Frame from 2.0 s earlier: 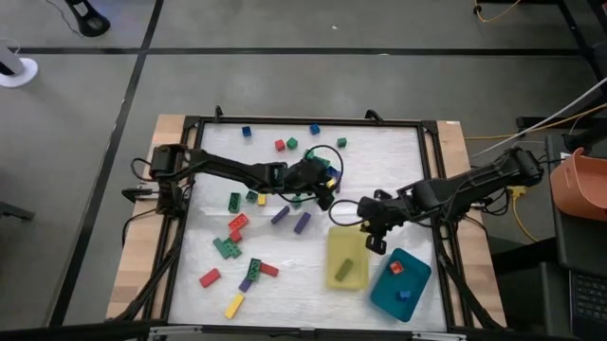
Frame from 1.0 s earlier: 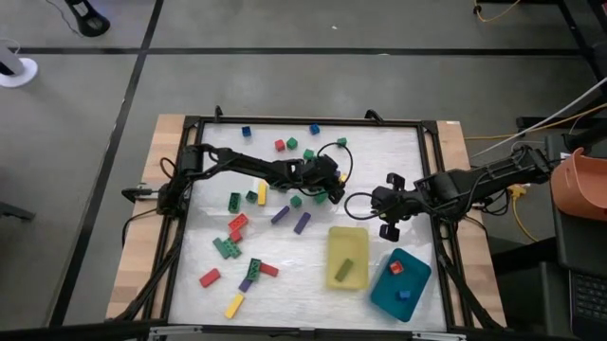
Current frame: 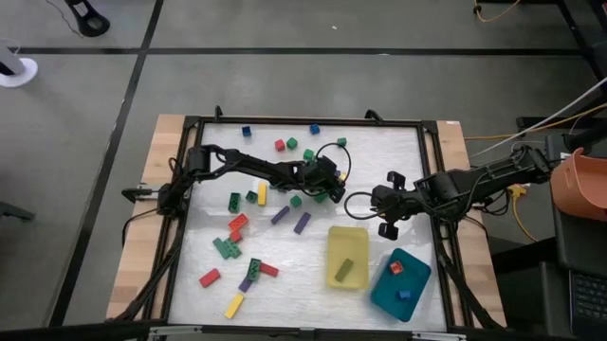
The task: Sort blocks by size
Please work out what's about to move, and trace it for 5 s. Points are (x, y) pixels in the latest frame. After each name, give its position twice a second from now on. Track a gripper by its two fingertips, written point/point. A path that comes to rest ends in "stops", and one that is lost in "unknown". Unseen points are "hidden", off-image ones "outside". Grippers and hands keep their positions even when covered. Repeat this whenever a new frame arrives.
long purple block: (335, 176) (335, 176) (335, 176) (335, 176) (336, 177) (337, 186) (340, 210) (342, 233) (342, 249) stops
robot's left gripper: (336, 179)/(341, 182) (336, 177)/(341, 181) (336, 176)/(341, 180) (336, 178)/(341, 182) (333, 179)/(337, 183) (335, 182)/(337, 184) (350, 204)/(350, 206) (346, 243)/(346, 246) (346, 228)/(346, 240) (317, 185)/(319, 195) (309, 182)/(311, 191)

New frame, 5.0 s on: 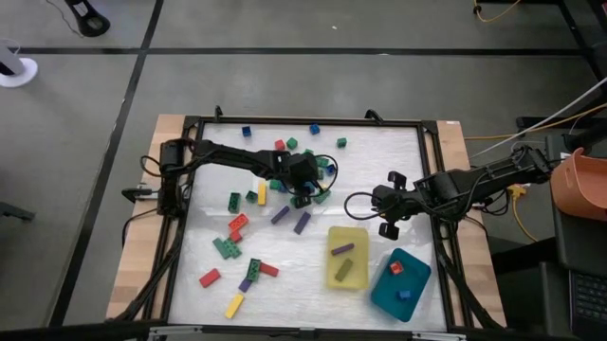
blue cube: (310, 188) (311, 188) (334, 202) (365, 250) (380, 281) (386, 287) (391, 289) (396, 292) stops
robot's left gripper: (309, 182)/(311, 191) (311, 183)/(312, 191) (331, 188)/(332, 194) (365, 255)/(364, 262) (390, 282)/(388, 292) (387, 274)/(385, 287) (320, 229)/(322, 242) (294, 216)/(299, 227) (300, 218)/(306, 228) (298, 223)/(301, 228) (319, 221)/(321, 225)

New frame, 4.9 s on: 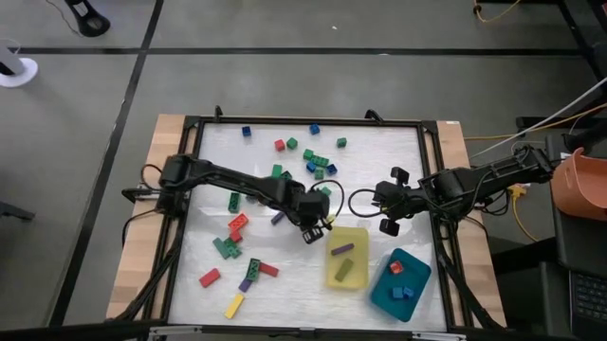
robot's left gripper: (311, 219)/(313, 223) (346, 247)/(347, 254) (342, 237)/(342, 249) (318, 205)/(320, 218) (285, 197)/(288, 209) (282, 197)/(285, 208) (284, 192)/(287, 203) (284, 192)/(287, 204) (284, 193)/(287, 204) (284, 193)/(287, 204) (278, 188)/(281, 199)
robot's right gripper: (372, 203)/(373, 200) (371, 197)/(372, 193) (366, 198)/(367, 194) (340, 208)/(341, 201) (326, 201)/(325, 190) (325, 195)/(323, 185) (325, 198)/(322, 189) (322, 198)/(319, 189) (324, 199)/(322, 192) (326, 195)/(323, 188) (340, 220)/(336, 212)

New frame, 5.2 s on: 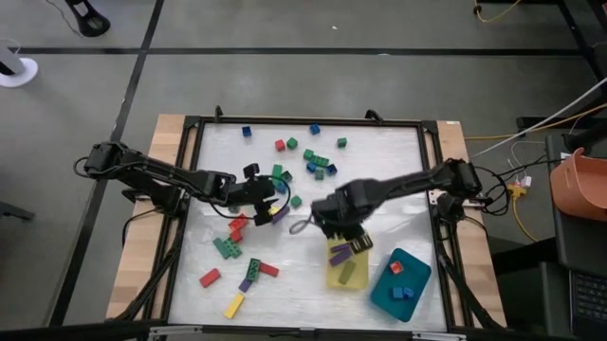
robot's right gripper: (347, 235)/(343, 227) (348, 247)/(345, 237) (344, 232)/(341, 218) (329, 187)/(327, 175) (331, 173)/(331, 163) (332, 179)/(331, 169) (338, 180)/(337, 174) (341, 209)/(341, 202) (357, 263)/(357, 254) (403, 301)/(404, 290) (405, 303)/(406, 286)

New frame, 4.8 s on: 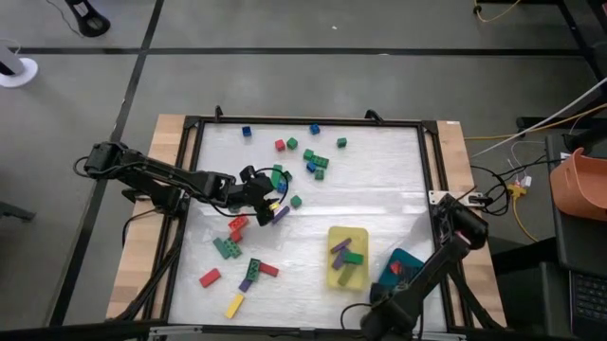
robot's right gripper: (409, 305)/(411, 290) (369, 256)/(368, 241) (318, 178)/(321, 165) (304, 153)/(310, 144) (303, 159)/(308, 149) (305, 156)/(311, 147) (308, 155)/(311, 149) (319, 154)/(322, 147) (318, 193)/(319, 185) (377, 231)/(380, 223) (400, 275)/(402, 266)

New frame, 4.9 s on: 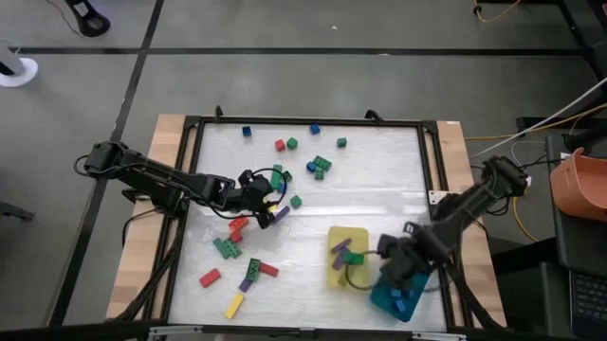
red cube: (280, 145) (280, 145) (280, 145) (280, 145) (280, 145) (280, 145) (281, 145) (282, 144) (285, 149) (289, 157) (294, 165)
robot's left gripper: (274, 192)/(279, 201) (274, 192)/(279, 201) (273, 185)/(279, 195) (268, 162)/(275, 170) (275, 140)/(280, 148) (279, 145)/(283, 153) (280, 141)/(285, 149) (278, 137)/(283, 145) (280, 139)/(285, 147) (285, 146)/(288, 155) (293, 160)/(294, 170)
robot's right gripper: (397, 267)/(400, 258) (399, 281)/(401, 268) (373, 254)/(374, 239) (322, 179)/(326, 166) (325, 163)/(330, 152) stops

